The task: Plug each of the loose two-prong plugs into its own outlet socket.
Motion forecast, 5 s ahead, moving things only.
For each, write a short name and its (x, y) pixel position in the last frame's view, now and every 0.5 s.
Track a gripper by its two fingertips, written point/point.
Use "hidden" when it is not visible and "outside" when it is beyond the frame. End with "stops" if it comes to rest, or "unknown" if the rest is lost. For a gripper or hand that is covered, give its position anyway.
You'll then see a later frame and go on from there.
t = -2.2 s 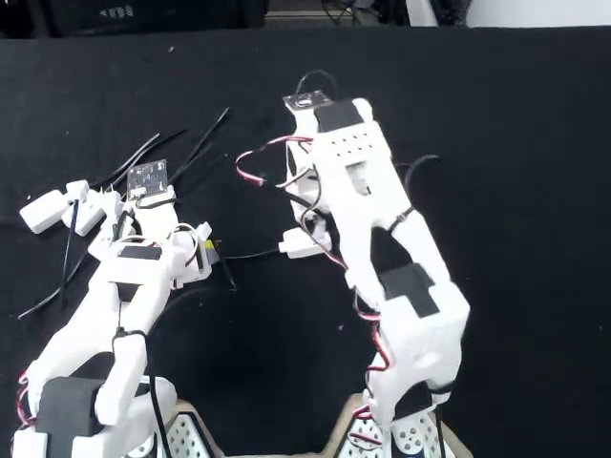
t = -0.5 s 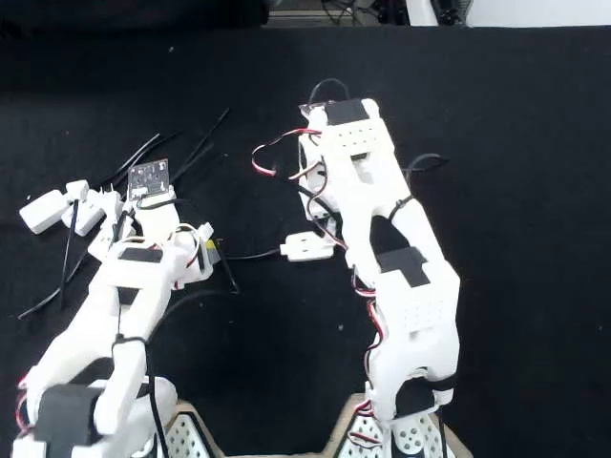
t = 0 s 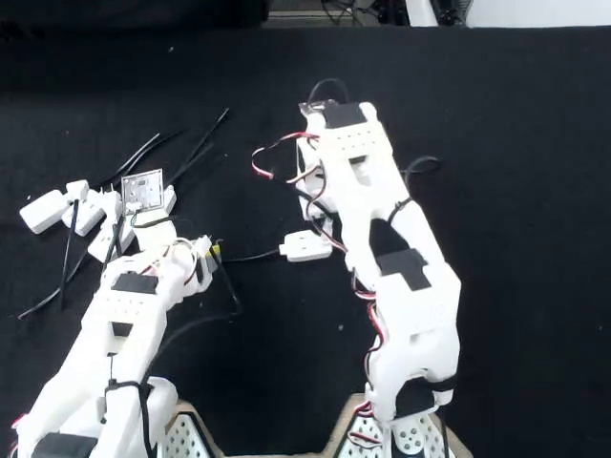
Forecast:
left gripper: (200, 258)/(216, 252) (200, 258)/(216, 252) (200, 258)/(216, 252) (191, 260)/(205, 253) (187, 260)/(200, 254) (187, 260)/(200, 254) (187, 260)/(200, 254) (186, 260)/(200, 253) (179, 258)/(193, 251) (168, 256)/(181, 248) (168, 256)/(182, 248)
right gripper: (318, 230)/(334, 223) (312, 238)/(329, 231) (305, 223)/(331, 218) (307, 193)/(335, 183) (312, 208)/(335, 193) (319, 254)/(334, 234) (319, 290)/(328, 267) (294, 292)/(300, 267) (276, 277)/(283, 252) (263, 251)/(274, 228) (288, 246)/(299, 221)

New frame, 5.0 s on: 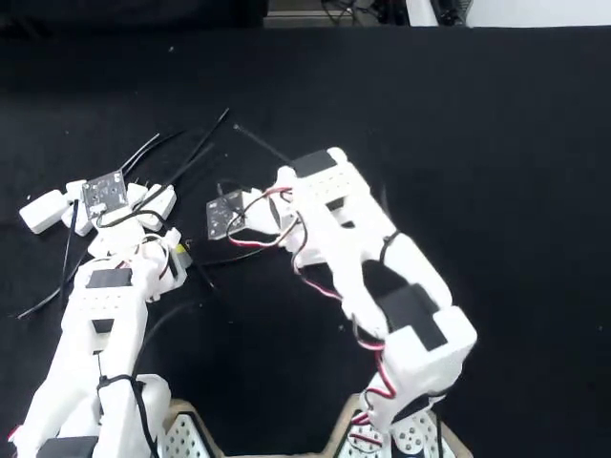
white outlet socket with black cord: hidden hidden hidden (470, 178) (508, 174) (508, 177) (511, 172) (523, 155) hidden hidden hidden
right gripper: (288, 246)/(299, 221) (289, 236)/(301, 216) (382, 208)/(400, 201) (466, 185)/(489, 189) (506, 182)/(528, 190) (506, 183)/(529, 192) (507, 178)/(534, 187) (513, 153)/(545, 164) (494, 142)/(527, 151) (475, 130)/(509, 138) (443, 139)/(476, 144)

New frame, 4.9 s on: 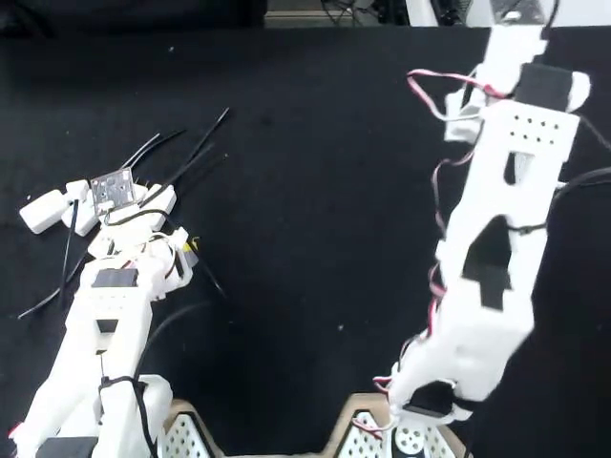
white outlet socket with black cord: (44, 211) (44, 211) (44, 211) (44, 211) hidden (44, 211) (44, 211) (46, 209) (50, 206) (17, 218) hidden
left gripper: (173, 254)/(190, 246) (173, 254)/(190, 246) (163, 248)/(182, 241) (139, 233)/(161, 227) (126, 208)/(154, 205) (63, 198)/(90, 209) (32, 196)/(57, 212) (32, 201)/(53, 219) (35, 203)/(52, 219) (2, 212)/(17, 227) outside
right gripper: (460, 121)/(495, 128) (372, 209)/(403, 207) (319, 266)/(347, 257) (318, 274)/(345, 263) stops

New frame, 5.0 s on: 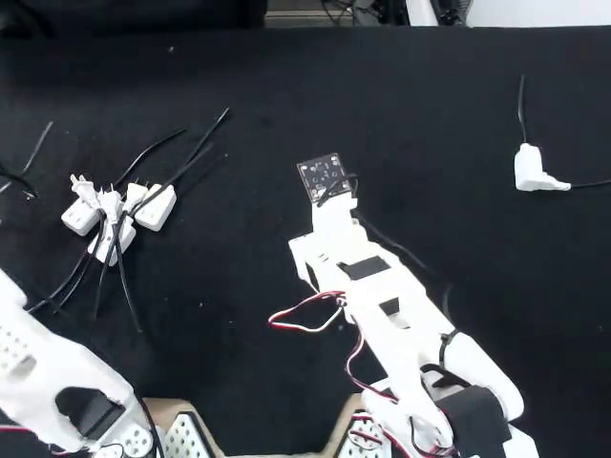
white outlet socket with black cord: hidden hidden hidden (221, 258) (225, 257) (245, 261) (278, 262) (296, 263) (290, 264) (284, 262) (284, 262)
left gripper: outside outside outside (207, 244)/(243, 258) (179, 244)/(208, 250) (207, 255)/(227, 259) (249, 249)/(266, 253) (271, 229)/(287, 230) (247, 203)/(262, 198) (198, 205)/(215, 202) (154, 212)/(170, 217)
right gripper: (318, 278)/(344, 266) (333, 272)/(360, 264) (348, 266)/(376, 262) (360, 261)/(389, 260) (360, 261)/(389, 260) (361, 261)/(389, 260) (366, 259)/(394, 260) (370, 257)/(399, 260) stops

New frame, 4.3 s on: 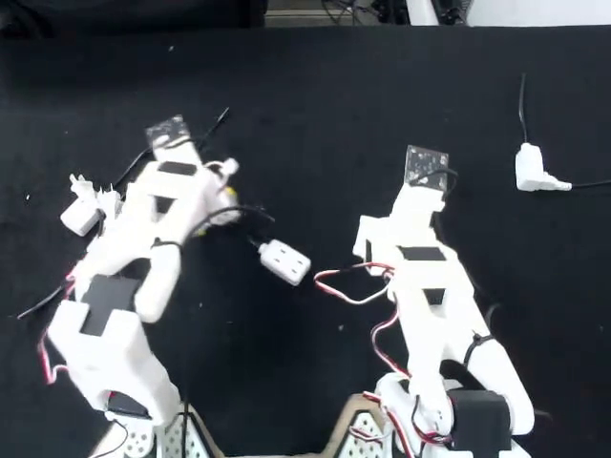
white outlet socket with black cord: (112, 240) (112, 240) (112, 240) (107, 237) (100, 235) (101, 246) stops
white two-prong plug with black cord: (111, 204) (111, 204) (111, 204) (109, 200) (104, 194) (95, 194) (94, 193) (91, 192) (89, 191) (81, 187) (95, 193)
left gripper: (216, 202)/(233, 196) (171, 209)/(188, 211) (127, 217)/(143, 226) (100, 211)/(114, 223) (87, 200)/(99, 209) (60, 216)/(77, 227) (63, 201)/(87, 213) (70, 192)/(90, 200) (77, 184)/(93, 187) (77, 176)/(90, 177) (93, 179)/(108, 181)

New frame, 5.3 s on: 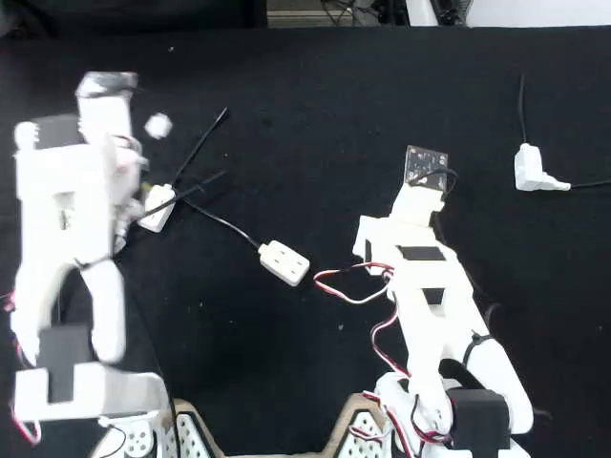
white two-prong plug with black cord: (129, 208) hidden (229, 279) (229, 279) (228, 279) hidden hidden hidden hidden (226, 245) (229, 247)
left gripper: (128, 191)/(145, 192) (192, 239)/(208, 242) (221, 266)/(236, 270) (215, 263)/(238, 267) (137, 258)/(166, 259) (94, 275)/(123, 270) (99, 287)/(128, 279) stops
right gripper: (372, 257)/(401, 260) (368, 255)/(397, 259) (348, 261)/(377, 261) (323, 267)/(352, 262) (273, 286)/(300, 275) (227, 288)/(252, 279) (222, 276)/(242, 272) (226, 270)/(244, 265) (226, 265)/(246, 257) (225, 261)/(249, 250) (254, 257)/(278, 245)

